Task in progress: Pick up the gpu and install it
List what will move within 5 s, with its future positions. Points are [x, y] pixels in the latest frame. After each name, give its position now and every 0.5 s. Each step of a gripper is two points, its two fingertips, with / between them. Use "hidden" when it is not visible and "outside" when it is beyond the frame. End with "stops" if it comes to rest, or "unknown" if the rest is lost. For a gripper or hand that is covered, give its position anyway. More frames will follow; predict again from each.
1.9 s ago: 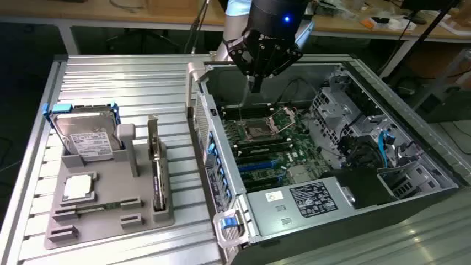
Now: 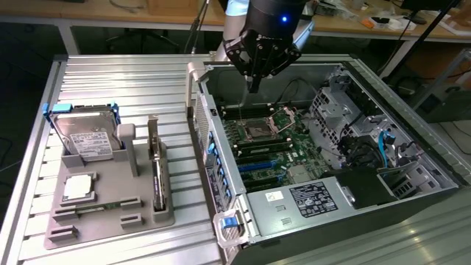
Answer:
gripper: [252, 89]/[252, 89] [251, 89]/[251, 89] [250, 89]/[250, 89] [249, 89]/[249, 89] [249, 89]/[248, 89] [248, 89]/[248, 89] [247, 89]/[247, 89] [246, 89]/[245, 89] [245, 89]/[244, 89] [243, 89]/[243, 89] [240, 90]/[239, 90]

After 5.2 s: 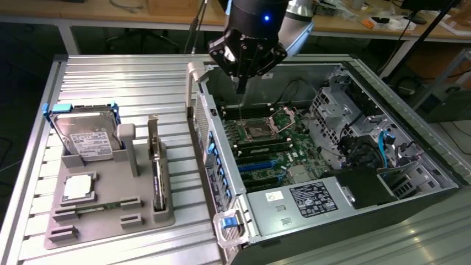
gripper: [239, 90]/[239, 90] [238, 90]/[238, 90] [237, 90]/[236, 90] [235, 90]/[235, 90] [234, 90]/[234, 90] [233, 90]/[232, 90] [232, 90]/[231, 90] [230, 90]/[230, 90] [229, 90]/[228, 90] stops

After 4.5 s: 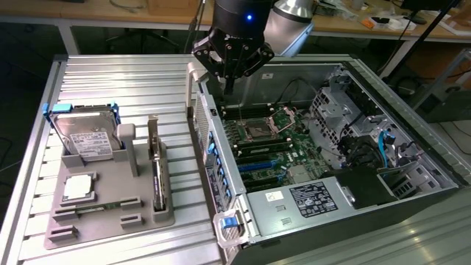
gripper: [227, 90]/[227, 90] [226, 90]/[225, 90] [224, 91]/[224, 91] [222, 91]/[222, 91] [221, 91]/[221, 91] [220, 91]/[219, 91] [219, 91]/[218, 91] [218, 91]/[217, 91] stops

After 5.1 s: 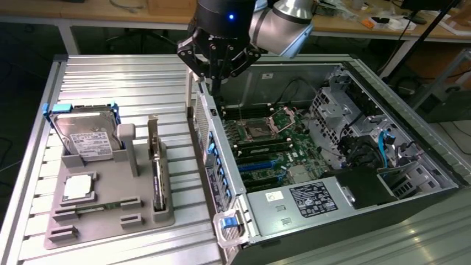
gripper: [214, 91]/[214, 91] [213, 91]/[213, 91] [212, 91]/[212, 91] [211, 91]/[211, 91] [210, 91]/[210, 91] [209, 92]/[209, 92] [208, 92]/[208, 92] [207, 92]/[207, 92] stops

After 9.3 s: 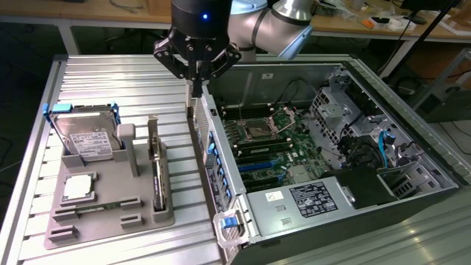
gripper: [196, 93]/[196, 93] [195, 93]/[195, 93] [194, 93]/[194, 93] [194, 94]/[193, 94] [193, 94]/[192, 94] [191, 94]/[191, 94] [191, 95]/[190, 95] [190, 96]/[190, 96] [189, 98]/[188, 98] [187, 98]/[187, 98] [185, 99]/[184, 99]

